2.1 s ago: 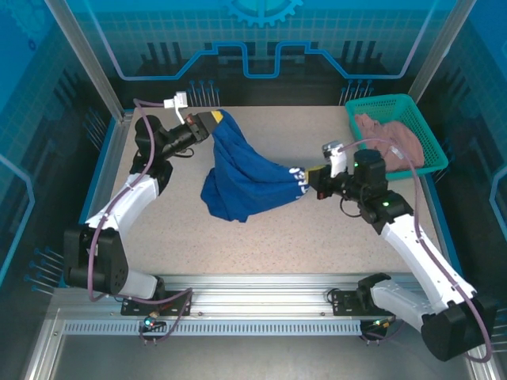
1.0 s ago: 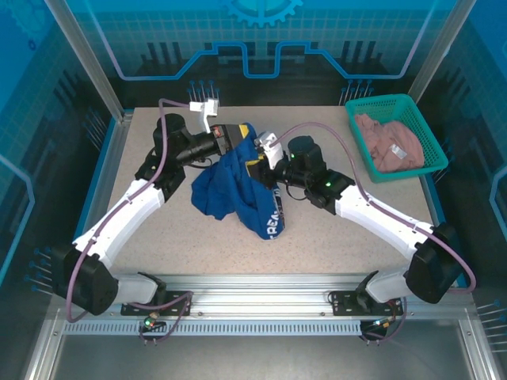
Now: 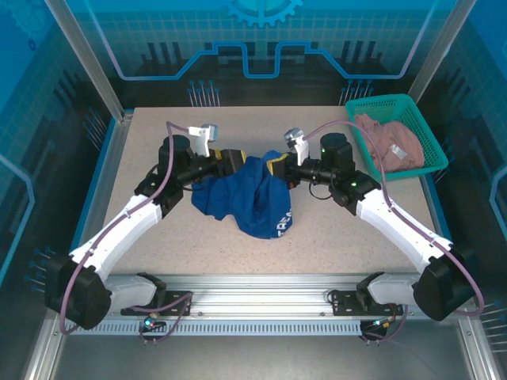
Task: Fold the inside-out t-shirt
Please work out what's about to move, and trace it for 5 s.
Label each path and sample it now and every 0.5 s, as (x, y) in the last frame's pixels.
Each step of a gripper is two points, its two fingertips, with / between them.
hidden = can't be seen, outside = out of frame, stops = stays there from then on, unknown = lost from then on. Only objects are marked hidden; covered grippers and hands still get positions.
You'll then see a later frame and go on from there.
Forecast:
blue t-shirt: (247, 193) (240, 198) (241, 200) (242, 203) (244, 202) (245, 198) (245, 195) (246, 193) (240, 189) (254, 194) (273, 202)
robot's left gripper: (232, 154)/(245, 154) (193, 162)/(209, 155) (229, 203)/(248, 207) (224, 220)/(243, 225) (221, 219)/(242, 225) (225, 222)/(244, 227) (248, 206)/(249, 206) (246, 171)/(246, 171) (246, 167)/(246, 167) (254, 143)/(255, 143) (250, 176)/(251, 176)
robot's right gripper: (268, 164)/(269, 163) (230, 221)/(234, 214) (266, 198)/(275, 192) (265, 191)/(266, 191) (253, 169)/(253, 169) (242, 155)/(242, 155) (257, 153)/(266, 152) (284, 224)/(300, 216) (270, 219)/(275, 216) (342, 138)/(342, 138) (305, 172)/(314, 169)

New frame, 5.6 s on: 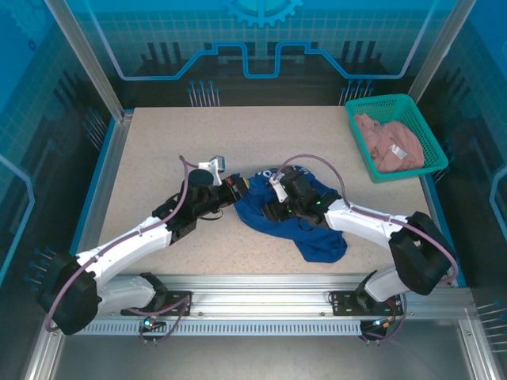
robot's left gripper: (247, 183)/(247, 183) (238, 179)/(239, 179) (228, 180)/(229, 179) (226, 189)/(239, 190) (258, 187)/(273, 198) (272, 192)/(273, 192) (263, 188)/(264, 188) (263, 188)/(263, 188) (259, 187)/(259, 187) (244, 188)/(256, 190) (252, 188)/(262, 197)
robot's right gripper: (267, 208)/(279, 201) (268, 193)/(268, 193) (275, 192)/(275, 192) (276, 191)/(276, 191) (279, 192)/(279, 192) (294, 185)/(297, 183) (285, 201)/(296, 188) (271, 203)/(274, 199) (274, 197)/(274, 196) (275, 175)/(275, 175) (272, 167)/(272, 167)

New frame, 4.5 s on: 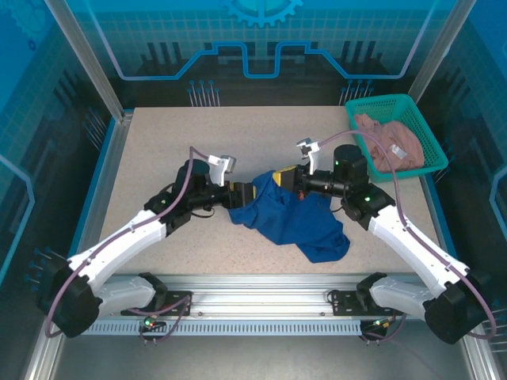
robot's left gripper: (243, 188)/(255, 190) (252, 188)/(262, 197) (265, 182)/(273, 187) (267, 176)/(267, 176) (262, 183)/(262, 183) (260, 184)/(260, 184) (257, 195)/(257, 195) (257, 195)/(257, 196) (244, 193)/(247, 195) (241, 194)/(254, 203) (262, 203)/(276, 219)
robot's right gripper: (275, 175)/(275, 175) (272, 167)/(272, 167) (270, 167)/(270, 167) (280, 172)/(286, 170) (282, 193)/(289, 188) (272, 220)/(272, 220) (284, 201)/(290, 194) (268, 199)/(270, 197) (280, 193)/(280, 192) (281, 195)/(281, 195) (279, 191)/(279, 191)

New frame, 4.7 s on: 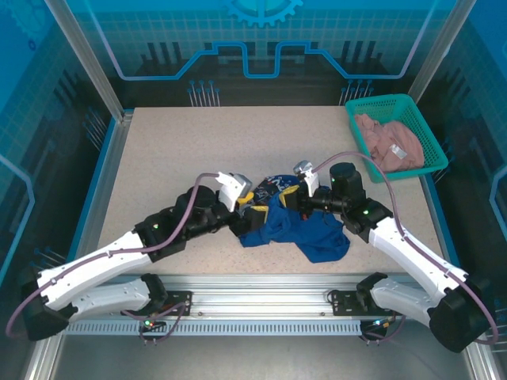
robot's left gripper: (253, 196)/(267, 209) (265, 204)/(274, 213) (260, 196)/(260, 196) (262, 199)/(262, 200) (262, 199)/(262, 200) (262, 199)/(262, 200) (252, 189)/(253, 190) (232, 185)/(243, 193) (256, 195)/(269, 209) (251, 184)/(257, 189) (255, 184)/(255, 185)
robot's right gripper: (281, 195)/(281, 195) (279, 191)/(279, 191) (288, 191)/(294, 187) (281, 208)/(286, 201) (271, 212)/(278, 204) (273, 203)/(275, 202) (282, 197)/(282, 196) (275, 189)/(275, 188) (271, 183)/(271, 183) (272, 183)/(272, 183) (281, 182)/(281, 181)

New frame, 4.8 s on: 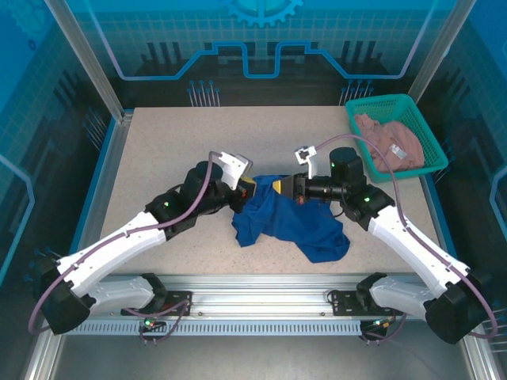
robot's left gripper: (254, 183)/(255, 184) (250, 181)/(250, 181) (252, 182)/(252, 182) (252, 182)/(252, 182) (252, 182)/(252, 182) (251, 181)/(251, 181) (250, 182)/(250, 182) (250, 182)/(250, 182) (247, 181)/(247, 181) (241, 181)/(241, 182) (236, 183)/(237, 183)
robot's right gripper: (275, 184)/(275, 184) (289, 176)/(290, 175) (291, 190)/(300, 184) (263, 209)/(275, 194) (271, 189)/(283, 180) (282, 181)/(282, 180) (275, 199)/(283, 189) (269, 192)/(275, 185) (276, 181)/(276, 181) (283, 184)/(283, 183) (278, 188)/(278, 188)

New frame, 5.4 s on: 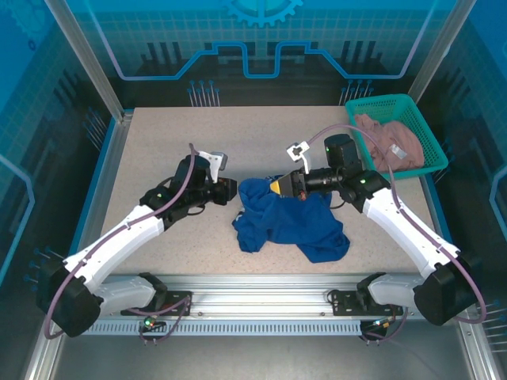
robot's left gripper: (228, 184)/(235, 185) (230, 191)/(244, 191) (239, 190)/(239, 190) (243, 193)/(244, 193) (243, 195)/(253, 201) (254, 204)/(267, 215) (259, 211)/(269, 222) (260, 215)/(260, 215) (254, 211)/(255, 212) (252, 208)/(252, 208) (248, 206)/(248, 206)
robot's right gripper: (272, 186)/(273, 186) (271, 180)/(271, 180) (283, 177)/(283, 177) (297, 174)/(298, 174) (289, 180)/(289, 180) (286, 177)/(286, 177) (285, 175)/(285, 175) (288, 173)/(288, 173) (302, 172)/(302, 172) (302, 178)/(303, 178) (299, 175)/(303, 173)

